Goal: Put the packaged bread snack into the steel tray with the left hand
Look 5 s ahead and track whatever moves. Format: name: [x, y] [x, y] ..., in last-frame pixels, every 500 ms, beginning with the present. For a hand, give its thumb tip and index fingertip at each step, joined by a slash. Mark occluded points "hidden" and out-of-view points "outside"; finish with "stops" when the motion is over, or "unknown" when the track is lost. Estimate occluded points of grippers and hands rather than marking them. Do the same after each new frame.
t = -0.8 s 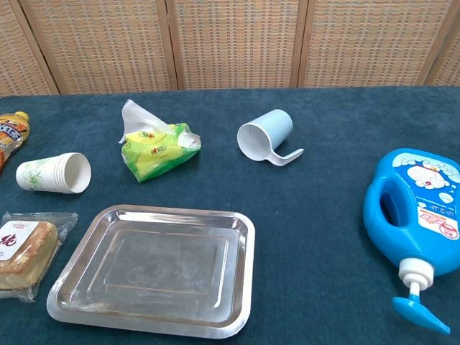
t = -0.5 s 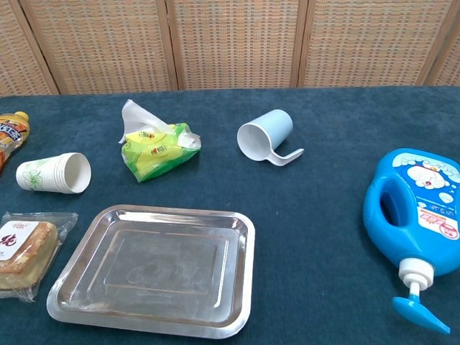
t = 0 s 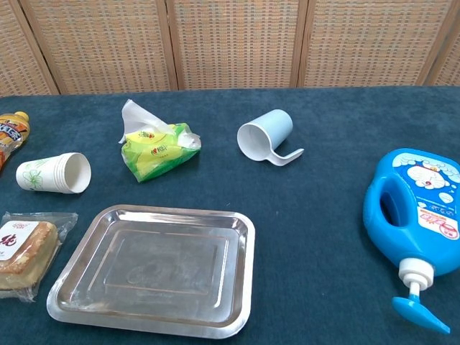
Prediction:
packaged bread snack: [22, 253] [22, 253] [22, 253] [22, 253] [22, 253] [21, 254] [27, 237] [32, 234] [45, 223] [95, 212] [148, 238]
left robot hand: outside outside [0, 248]/[9, 160] [0, 266]/[25, 188] [0, 272]/[27, 194] [0, 272]/[36, 201] [4, 257]/[37, 202] [8, 249]/[42, 201] [20, 234]/[57, 188] [71, 221]/[109, 175] [126, 244]/[166, 188]

